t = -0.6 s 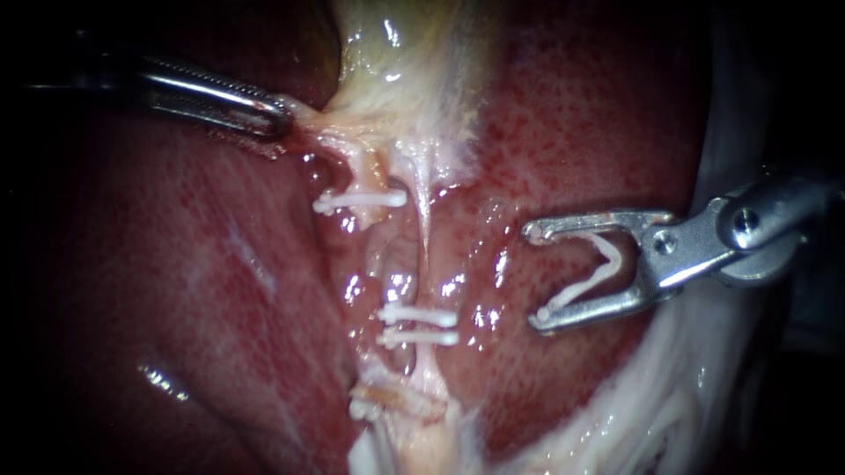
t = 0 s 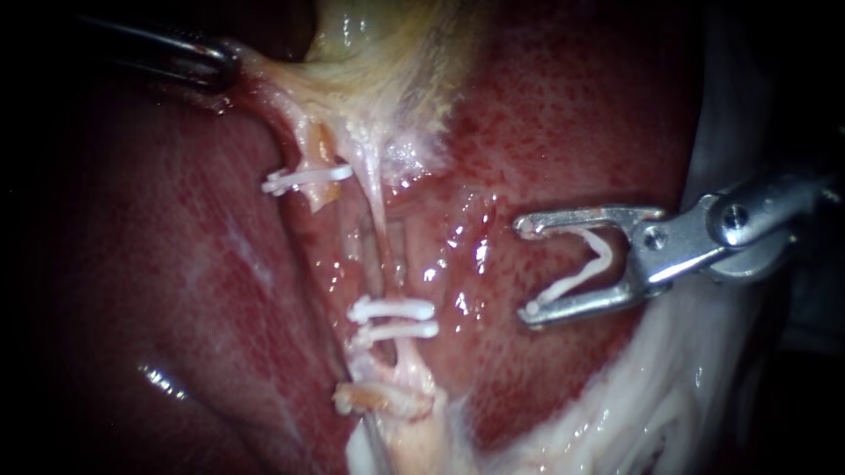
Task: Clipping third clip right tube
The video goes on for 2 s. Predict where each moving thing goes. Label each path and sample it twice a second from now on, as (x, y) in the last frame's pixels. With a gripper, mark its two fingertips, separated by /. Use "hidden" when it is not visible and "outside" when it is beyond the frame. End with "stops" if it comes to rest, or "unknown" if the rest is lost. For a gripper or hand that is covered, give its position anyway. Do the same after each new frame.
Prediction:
white surgical clip: (573, 267) (492, 245) (462, 242) (432, 238) (401, 235)
right gripper: (518, 226)/(522, 317) (442, 210)/(437, 288) (411, 213)/(407, 280) (379, 217)/(376, 272) (347, 220)/(346, 264)

